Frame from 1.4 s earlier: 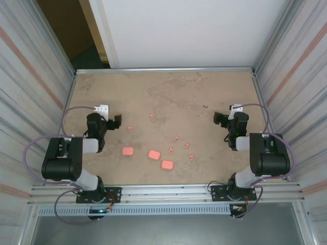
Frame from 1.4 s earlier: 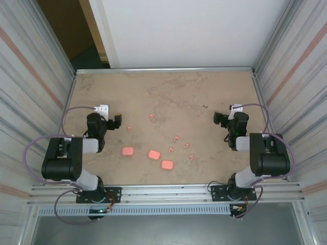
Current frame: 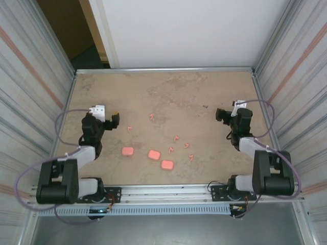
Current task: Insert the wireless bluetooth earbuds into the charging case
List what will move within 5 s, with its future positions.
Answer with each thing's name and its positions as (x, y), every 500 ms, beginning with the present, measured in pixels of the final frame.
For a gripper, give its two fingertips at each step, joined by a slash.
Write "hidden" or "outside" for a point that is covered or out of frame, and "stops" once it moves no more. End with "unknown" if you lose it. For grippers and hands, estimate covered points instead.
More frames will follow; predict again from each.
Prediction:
pink charging case: (154, 155) (154, 155) (154, 155) (154, 155) hidden hidden hidden (156, 142) (158, 129) (164, 118) (163, 116)
robot's left gripper: (98, 111)/(115, 113) (101, 116)/(116, 112) (105, 124)/(118, 118) (103, 127)/(116, 120) (102, 127)/(115, 121) (101, 127)/(115, 120) (101, 126)/(115, 120) (102, 124)/(116, 118) (110, 115)/(122, 113) (129, 118)/(137, 122) (148, 118)/(155, 123)
robot's right gripper: (221, 109)/(238, 111) (197, 113)/(214, 107) (168, 139)/(179, 127) (159, 157)/(167, 143) (155, 161)/(160, 148) (155, 163)/(160, 150) (155, 160)/(158, 151) (157, 154)/(159, 148) (159, 132)/(162, 124) (165, 121)/(168, 113) (164, 121)/(168, 113)

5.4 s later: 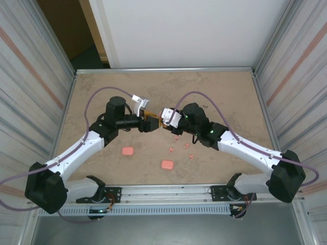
pink charging case: (163, 115) (162, 116) (162, 116) (161, 116) (160, 116) (160, 116) (160, 117) (160, 118) (160, 118) (158, 116) (147, 115)
robot's left gripper: (157, 117)/(163, 122) (162, 118)/(166, 121) (163, 119)/(165, 120) (161, 118)/(163, 120) (158, 119)/(159, 121) (159, 118)/(160, 121) (161, 120)/(161, 124) (160, 119)/(161, 123) (160, 119)/(161, 123) (160, 119)/(161, 123) (146, 116)/(148, 120)
robot's right gripper: (164, 122)/(167, 113) (164, 122)/(167, 114) (164, 122)/(167, 114) (165, 126)/(170, 112) (175, 131)/(182, 118) (174, 127)/(178, 113) (165, 122)/(170, 111) (165, 120)/(170, 109) (165, 118)/(171, 107) (166, 116)/(172, 105) (173, 116)/(180, 108)

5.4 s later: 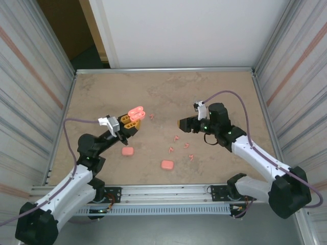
pink charging case: (136, 114) (138, 118) (139, 120) (140, 120) (140, 121) (141, 121) (142, 121) (146, 122) (152, 124) (156, 125) (156, 125)
pink earbud: (176, 138) (176, 138) (176, 138) hidden hidden hidden hidden hidden (168, 125) (162, 124) (155, 124)
robot's left gripper: (137, 117)/(140, 120) (139, 122)/(141, 125) (140, 123)/(142, 127) (140, 123)/(142, 127) (141, 123)/(142, 127) (141, 124)/(142, 127) (141, 124)/(143, 128) (147, 125)/(148, 128) (151, 126)/(152, 129) (156, 128)/(157, 131) (157, 127)/(158, 131)
robot's right gripper: (178, 122)/(186, 120) (178, 131)/(184, 130) (173, 135)/(179, 133) (172, 135)/(178, 134) (173, 137)/(178, 136) (174, 137)/(177, 136) (175, 135)/(177, 135) (172, 125)/(174, 124) (172, 120)/(174, 119) (163, 119)/(165, 117) (156, 120)/(158, 118)

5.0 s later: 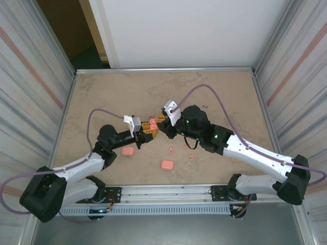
pink charging case: (156, 125) (156, 125) (156, 125) (156, 125) (156, 125) (153, 121) (150, 119) stops
pink earbud: (155, 124) (153, 124) (153, 125) (153, 126) (153, 126) (151, 123) (147, 121) stops
robot's left gripper: (157, 127)/(158, 131) (157, 127)/(158, 130) (157, 127)/(158, 130) (157, 127)/(158, 130) (157, 127)/(158, 130) (154, 124)/(156, 127) (149, 122)/(151, 125) stops
robot's right gripper: (156, 120)/(158, 118) (154, 121)/(155, 119) (154, 122)/(155, 120) (154, 124)/(156, 121) (152, 123)/(160, 114) (164, 116)/(174, 107) (180, 122)/(190, 119) (189, 133)/(197, 134) (187, 140)/(194, 141) (185, 142)/(191, 142) (185, 143)/(190, 144)

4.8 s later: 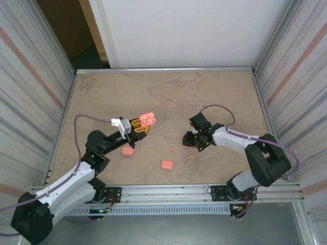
pink charging case: (148, 119) (147, 119) (147, 119) (147, 120) (148, 121) (151, 122) (155, 123) (157, 124) stops
pink earbud: (145, 121) (145, 121) (145, 121) (145, 122) (145, 123) (148, 124) (152, 125) stops
pink earbud: (186, 146) (186, 146) (186, 146) hidden hidden hidden (180, 122) (171, 120) (163, 122) (160, 125) (159, 126)
robot's left gripper: (148, 123)/(150, 126) (147, 123)/(149, 126) (147, 123)/(149, 126) (147, 123)/(149, 127) (148, 124)/(150, 128) (151, 125)/(152, 129) (155, 125)/(156, 129) (157, 126)/(158, 130) stops
robot's right gripper: (185, 142)/(190, 143) (184, 143)/(190, 143) (185, 144)/(189, 144) (185, 144)/(187, 145) (182, 136)/(185, 135) (182, 129)/(184, 128) (181, 122)/(183, 120) (171, 120)/(173, 117) (163, 121)/(165, 118) (162, 122)/(164, 119) (162, 123)/(163, 120)

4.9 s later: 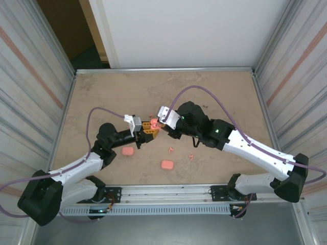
pink charging case: (157, 125) (157, 125) (157, 125) (158, 124) (158, 122) (157, 118) (157, 114) stops
pink earbud: (154, 126) (154, 126) (154, 126) (155, 125) (155, 123) (154, 119) (155, 114) stops
pink earbud: (159, 126) (159, 126) (160, 126) (160, 125) (161, 123) (160, 118) (160, 114) stops
robot's left gripper: (157, 127)/(158, 131) (157, 127)/(158, 131) (157, 128)/(159, 131) (157, 127)/(158, 130) (158, 125)/(159, 129) (156, 120)/(157, 123) (158, 116)/(158, 120) stops
robot's right gripper: (162, 123)/(163, 120) (162, 124)/(163, 120) (161, 126)/(163, 122) (160, 129)/(165, 118) (172, 117)/(184, 102) (182, 110)/(190, 103) (177, 113)/(182, 107) (169, 115)/(173, 109) (162, 115)/(166, 108) (160, 117)/(164, 109) (160, 119)/(163, 110)

